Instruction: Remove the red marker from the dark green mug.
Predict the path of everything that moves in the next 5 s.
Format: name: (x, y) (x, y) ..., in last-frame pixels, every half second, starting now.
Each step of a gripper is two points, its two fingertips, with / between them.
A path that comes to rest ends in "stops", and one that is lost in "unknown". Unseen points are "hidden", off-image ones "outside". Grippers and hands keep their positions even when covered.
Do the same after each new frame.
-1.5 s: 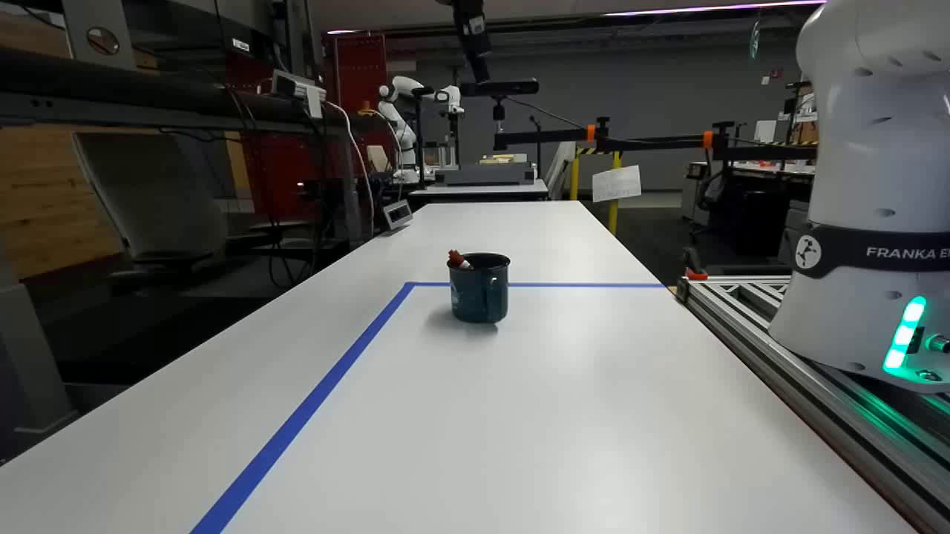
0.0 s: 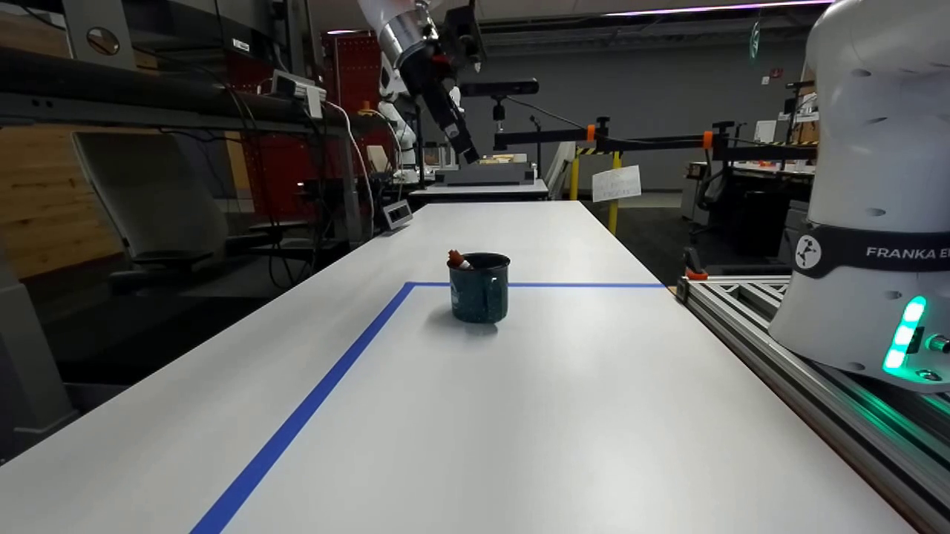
red marker: (473, 277) (473, 277) (473, 277) (473, 277) (473, 277) (473, 277) (473, 277) (473, 277) (473, 277) (472, 264) (471, 227)
gripper: (476, 161)/(467, 153) (477, 189)/(460, 191) (477, 194)/(461, 197) (473, 211)/(460, 217) (471, 222)/(460, 232) (469, 234)/(461, 242) (473, 247)/(471, 250) (471, 250)/(468, 254) (467, 256)/(464, 259) (461, 248)/(459, 250) (460, 201)/(459, 201)

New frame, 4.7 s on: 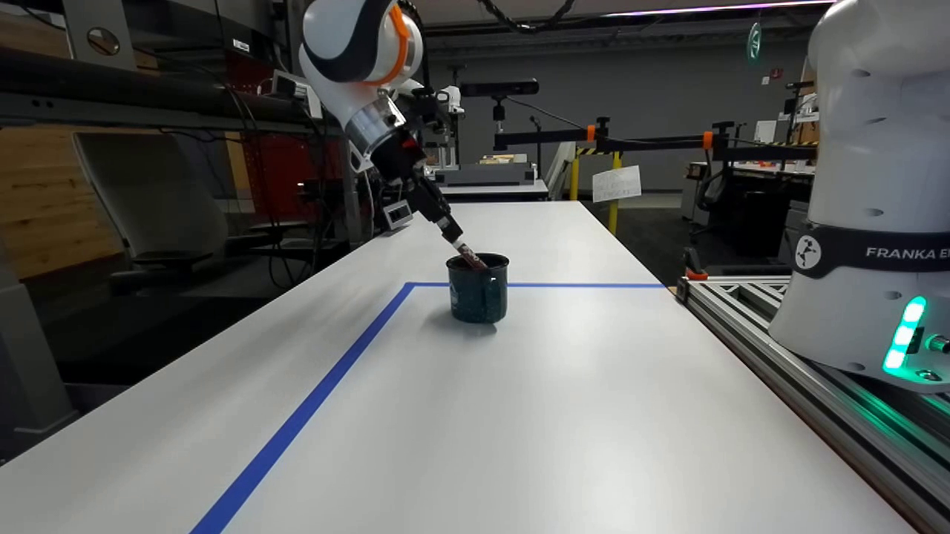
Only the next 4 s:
red marker: (471, 257) (472, 212) (450, 239) (430, 286) (430, 301) (424, 309) (421, 312) stops
gripper: (459, 235)/(458, 237) (458, 188)/(457, 188) (435, 218)/(434, 217) (413, 264)/(412, 265) (416, 284)/(416, 287) (405, 299)/(404, 302) (393, 289)/(390, 301) (375, 230)/(363, 245) (388, 185)/(368, 199)

